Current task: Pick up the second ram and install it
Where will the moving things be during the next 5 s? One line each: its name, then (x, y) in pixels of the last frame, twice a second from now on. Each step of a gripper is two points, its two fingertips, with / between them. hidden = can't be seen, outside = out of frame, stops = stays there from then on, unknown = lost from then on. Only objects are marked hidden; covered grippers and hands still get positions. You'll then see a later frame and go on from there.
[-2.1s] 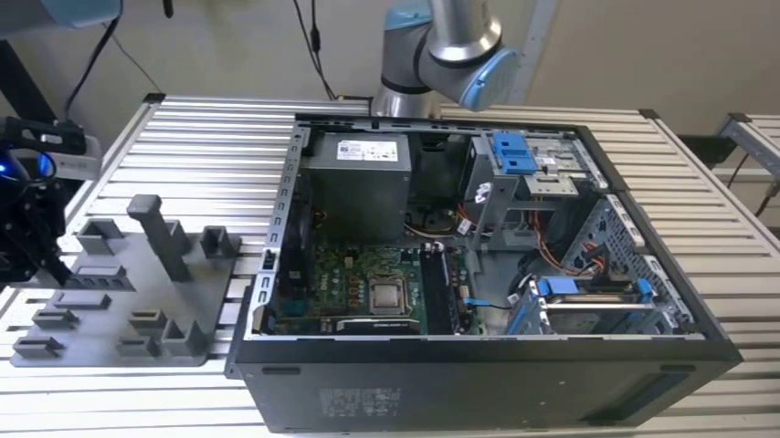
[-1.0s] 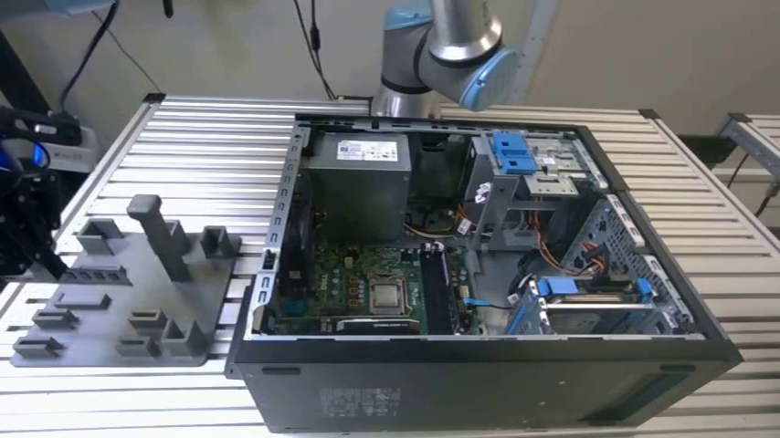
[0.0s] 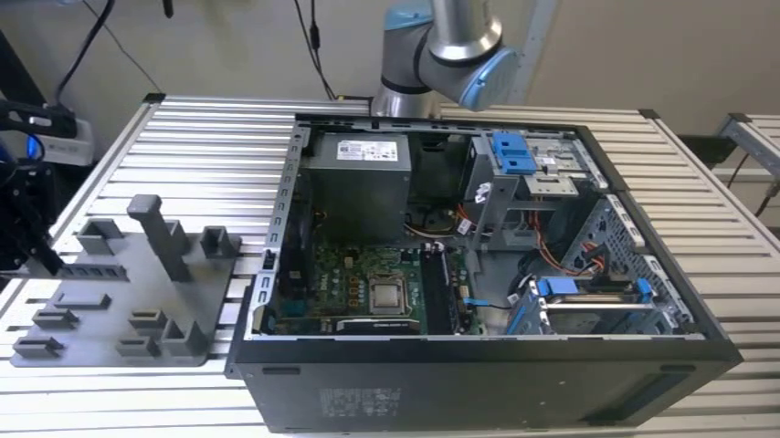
RAM stick: (58, 271) (55, 266) (49, 260) (44, 254) (40, 249) (36, 243) (31, 238) (27, 232) (22, 225) (16, 219) (9, 212)
gripper: (50, 273)/(48, 276) (46, 268)/(44, 271) (42, 263)/(40, 266) (35, 256)/(33, 259) (28, 249)/(26, 252) (22, 242)/(19, 245) (17, 237)/(15, 240) (13, 233)/(11, 236) (6, 225)/(3, 228) outside outside

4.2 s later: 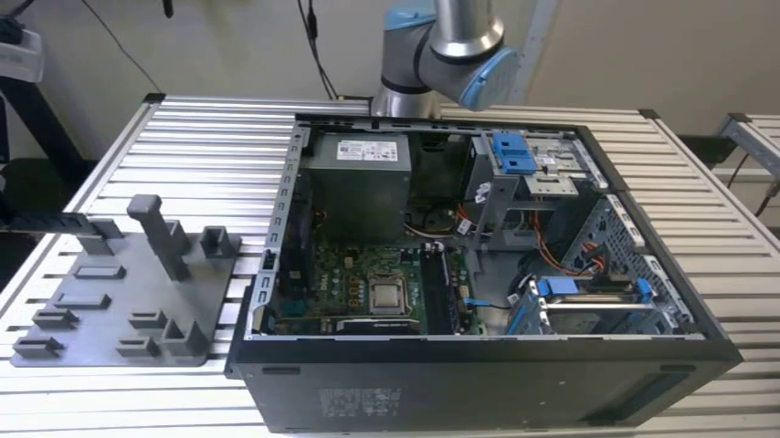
RAM stick: (19, 223) (13, 216) (6, 209) (0, 202) (0, 194) (0, 187) (0, 179) (0, 176) stops
gripper: (3, 222)/(0, 225) outside outside outside outside outside outside outside stops

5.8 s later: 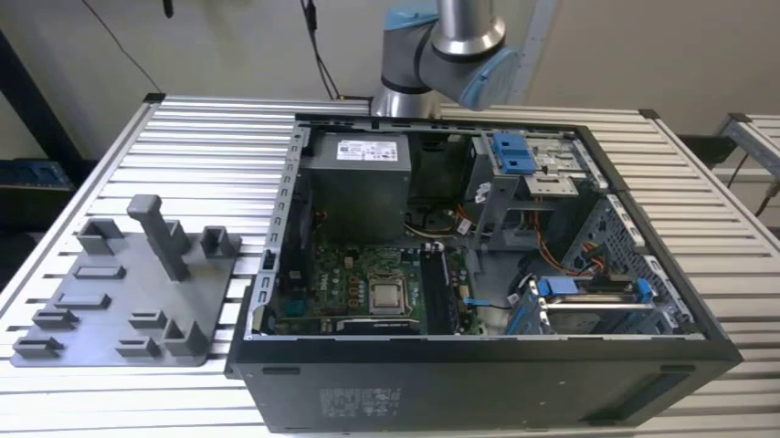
RAM stick: (0, 173) (0, 173) (4, 173) (10, 173) (20, 173) (33, 173) (46, 173) (60, 173) (77, 173) (95, 173) (114, 173)
gripper: outside outside outside outside (10, 174)/(8, 177) (22, 174)/(19, 177) (34, 174)/(31, 177) (49, 173)/(47, 177) (66, 173)/(64, 176) (84, 173)/(82, 176) (104, 173)/(102, 176)

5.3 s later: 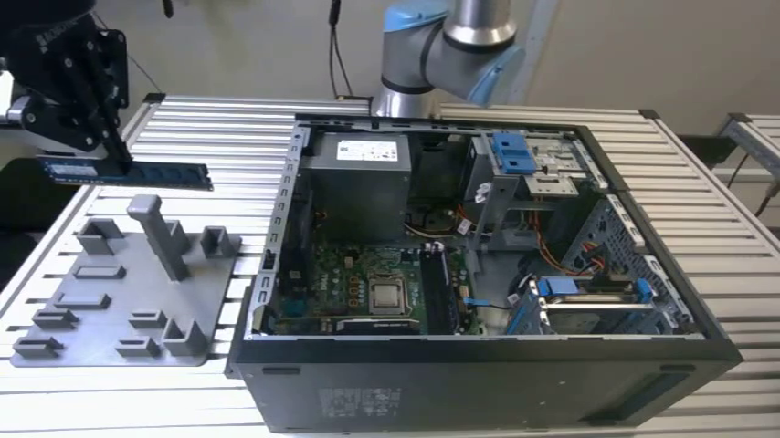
RAM stick: (126, 173) (146, 173) (166, 173) (186, 173) (204, 173) (222, 173) (239, 173) (257, 174) (274, 174) (292, 174) (310, 174)
gripper: (116, 173)/(114, 176) (137, 173)/(135, 176) (157, 173)/(155, 176) (176, 172)/(175, 175) (194, 172)/(193, 175) (212, 172)/(211, 175) (230, 172)/(229, 175) (248, 172)/(247, 175) (264, 172)/(264, 175) (281, 172)/(280, 175) (300, 172)/(299, 174)

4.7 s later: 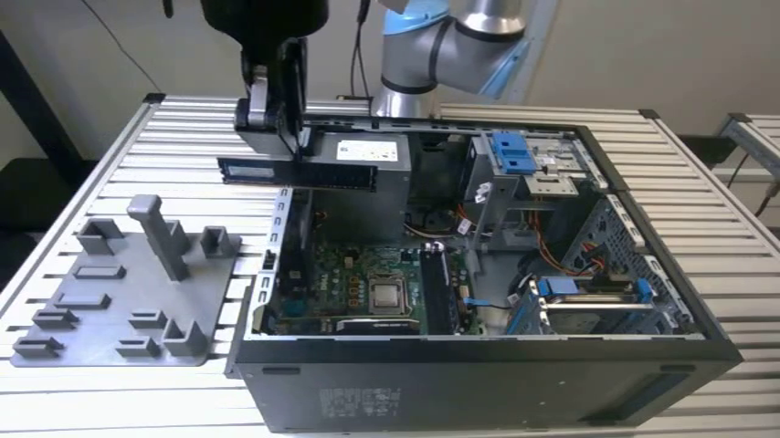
RAM stick: (299, 174) (318, 174) (336, 174) (355, 174) (373, 174) (392, 174) (410, 174) (427, 174) (443, 175) (460, 175) (477, 175)
gripper: (288, 172)/(288, 175) (308, 171)/(307, 174) (328, 171)/(327, 174) (347, 171)/(346, 174) (365, 171)/(365, 174) (384, 171)/(384, 174) (403, 171)/(403, 174) (420, 171)/(420, 173) (437, 171)/(438, 173) (453, 170)/(454, 173) (468, 170)/(468, 173)

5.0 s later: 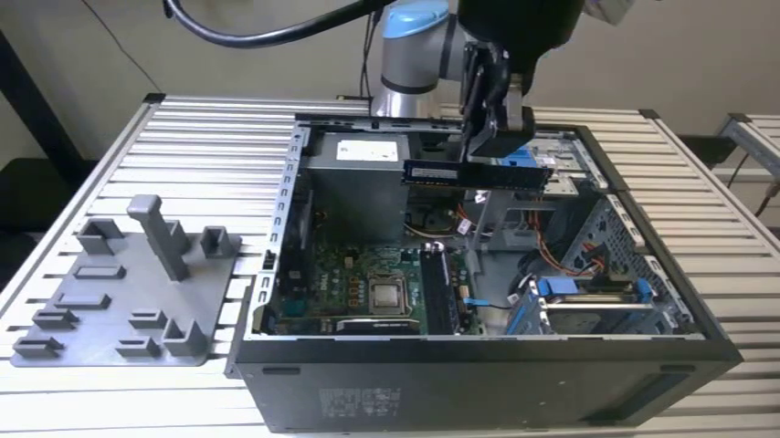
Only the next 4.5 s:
RAM stick: (477, 175) (484, 175) (487, 174) (487, 173) (484, 164) (481, 154) (478, 144) (474, 136) (472, 130) (470, 125)
gripper: (468, 170)/(468, 173) (478, 170)/(479, 173) (480, 170)/(480, 173) (479, 168)/(480, 171) (476, 160)/(477, 163) (472, 149)/(473, 152) (469, 140)/(470, 142) (466, 131)/(466, 133) (464, 126)/(465, 128) (462, 121)/(463, 123)

